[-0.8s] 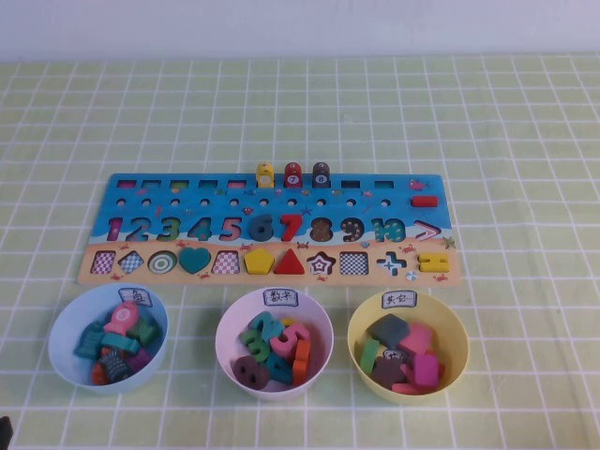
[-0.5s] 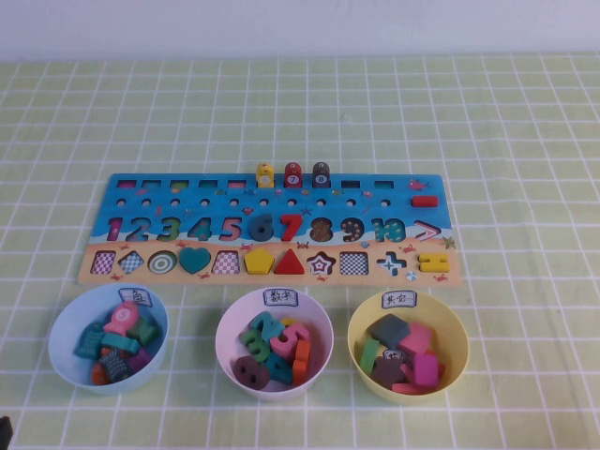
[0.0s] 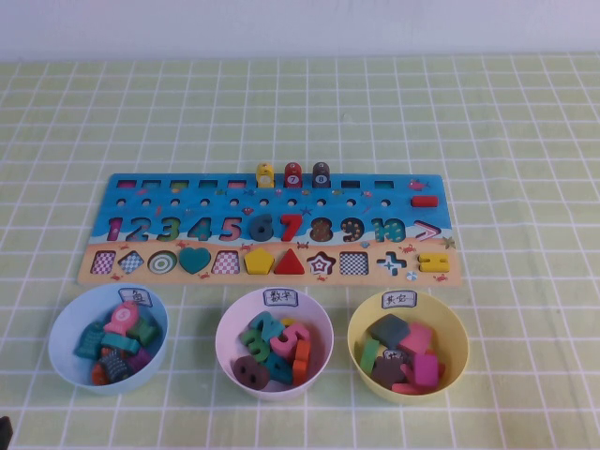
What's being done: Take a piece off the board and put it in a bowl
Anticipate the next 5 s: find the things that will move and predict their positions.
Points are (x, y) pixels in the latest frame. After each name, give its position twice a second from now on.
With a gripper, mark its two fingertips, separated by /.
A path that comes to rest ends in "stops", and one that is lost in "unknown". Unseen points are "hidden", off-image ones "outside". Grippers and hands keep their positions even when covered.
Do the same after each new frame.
yellow equals-sign piece: (433, 262) (433, 262) (433, 262) (433, 262) (433, 262) (433, 262) (433, 262) (434, 256) (437, 230) (441, 203) (434, 226)
black robot gripper: outside outside outside outside (493, 216)/(533, 233) (401, 245)/(440, 248) (425, 266)/(473, 251) (420, 267)/(466, 254) (423, 240)/(463, 228) (425, 214)/(461, 202) (419, 236)/(451, 224)

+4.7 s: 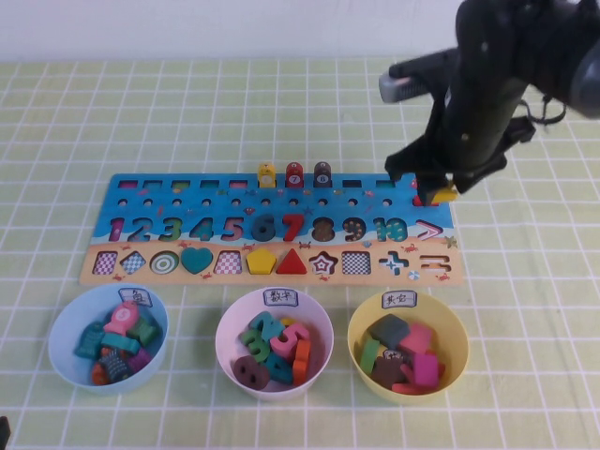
yellow equals-sign piece: (442, 192) (429, 249) (415, 305) (403, 350) stops
black robot gripper: (427, 203)/(460, 192) (413, 257)/(445, 245) (400, 311)/(430, 299) (373, 323)/(411, 318) outside outside outside outside outside outside outside

